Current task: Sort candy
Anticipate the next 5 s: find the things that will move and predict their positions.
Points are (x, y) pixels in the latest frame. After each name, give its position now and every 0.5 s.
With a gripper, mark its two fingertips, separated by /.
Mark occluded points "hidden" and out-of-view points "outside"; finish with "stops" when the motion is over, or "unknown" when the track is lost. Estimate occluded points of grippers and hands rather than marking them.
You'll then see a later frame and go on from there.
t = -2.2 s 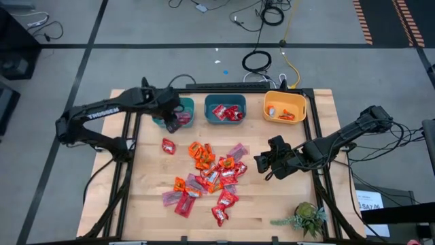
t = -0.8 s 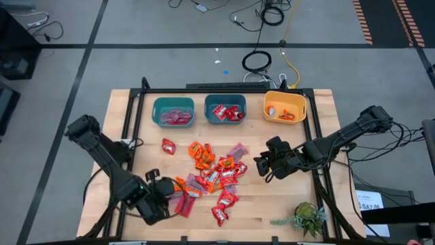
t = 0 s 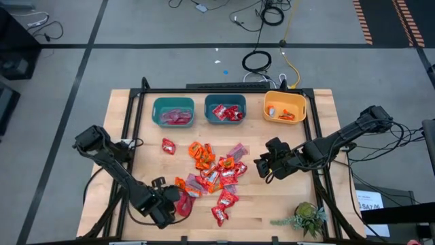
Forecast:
pink candy packet: hidden hidden (173, 200) (175, 197) (179, 163) (181, 116) (175, 112) (172, 116) (174, 117) (177, 116) (178, 116)
robot's left gripper: (172, 196)/(174, 203) (173, 198)/(175, 203) (170, 204)/(170, 204) (167, 198)/(167, 198) (173, 161)/(173, 161) (176, 116)/(176, 116) (172, 104)/(172, 105) (171, 106)/(173, 108) (171, 109)/(172, 111) (177, 123)/(178, 126) (180, 145)/(181, 148)
robot's right gripper: (255, 160)/(260, 156) (255, 161)/(260, 156) (255, 161)/(260, 157) (254, 160)/(260, 156) (252, 153)/(258, 149) (251, 147)/(258, 144) (250, 141)/(257, 139) (249, 141)/(256, 139) (249, 142)/(256, 138) (249, 140)/(255, 135) (248, 147)/(252, 140)

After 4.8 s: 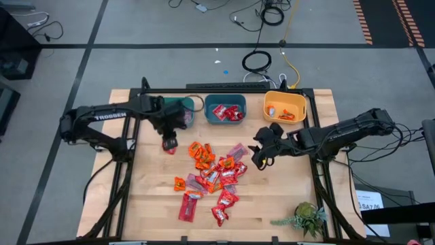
red wrapped candy: (228, 177) (228, 177) (228, 177) (228, 177) hidden hidden (232, 164) (228, 116) (227, 108) (224, 107) (219, 111)
robot's left gripper: (174, 137)/(175, 140) (189, 154)/(188, 158) (183, 161)/(183, 165) (173, 159)/(172, 163) stops
robot's right gripper: (249, 146)/(253, 138) (248, 147)/(252, 139) (244, 156)/(247, 147) (229, 174)/(230, 165) (228, 180)/(230, 172) (231, 175)/(231, 174) (233, 158)/(233, 158) (229, 122)/(229, 122) (229, 100)/(229, 100) (226, 105)/(228, 104) (223, 105)/(229, 101)

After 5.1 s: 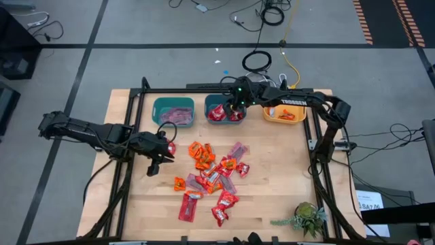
orange wrapped candy: (230, 163) (230, 163) (230, 163) (230, 163) hidden hidden hidden (245, 115) (267, 97) (275, 93) (274, 99)
robot's right gripper: (223, 105)/(229, 100) (232, 112)/(238, 107) (237, 125)/(243, 118) (233, 145)/(236, 135) (229, 168)/(229, 159) (230, 167)/(231, 162) (231, 157)/(232, 156) (247, 118)/(247, 117) (271, 97)/(272, 97) (276, 96)/(278, 95) (276, 95)/(281, 94)

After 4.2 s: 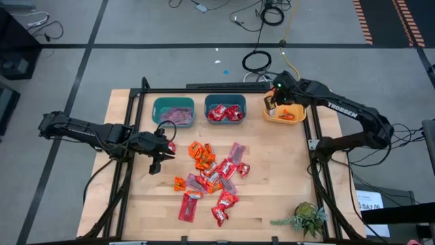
orange wrapped candy: (275, 90) (275, 96) (274, 101) (273, 107) stops
robot's right gripper: (277, 97)/(278, 96) (276, 96)/(279, 95) (276, 96)/(282, 94) (277, 100)/(284, 99) (269, 114)/(274, 113) (258, 134)/(262, 130) (249, 143)/(253, 140) (247, 153)/(251, 148) (245, 158)/(252, 150) (242, 173)/(245, 162) (241, 176)/(242, 171)

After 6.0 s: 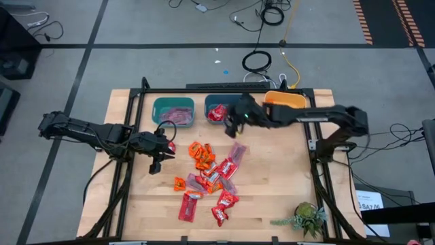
small red wrapped candy: (224, 114) (220, 110) (217, 107) stops
orange wrapped candy: (194, 148) (194, 148) (194, 148) (194, 148) (194, 148) (194, 149) (194, 150) (200, 142) (206, 132) (246, 98) (275, 110)
robot's right gripper: (225, 112)/(225, 112) (222, 99)/(224, 96) (220, 100)/(226, 93) (211, 119)/(214, 111) (197, 141)/(199, 132) (190, 150)/(192, 141) (196, 151)/(198, 143) (198, 148)/(198, 147) (210, 127)/(210, 127) (254, 95)/(254, 95) (281, 101)/(281, 101)

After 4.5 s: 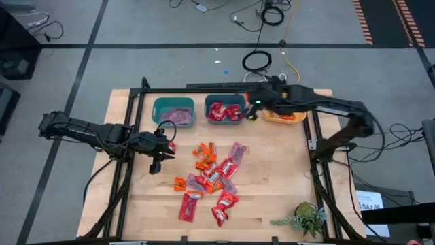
orange wrapped candy: (246, 98) (275, 110) (278, 113) (278, 113) (278, 113) hidden (277, 111) (277, 111) (277, 111) (277, 111) hidden
robot's right gripper: (254, 95)/(254, 95) (281, 101)/(281, 101) (282, 105)/(287, 105) (281, 105)/(288, 105) (280, 105)/(287, 105) (254, 113)/(258, 111) (238, 131)/(241, 125) (213, 150)/(214, 143) (209, 160)/(210, 153) (211, 163)/(211, 158) (215, 146)/(215, 145)

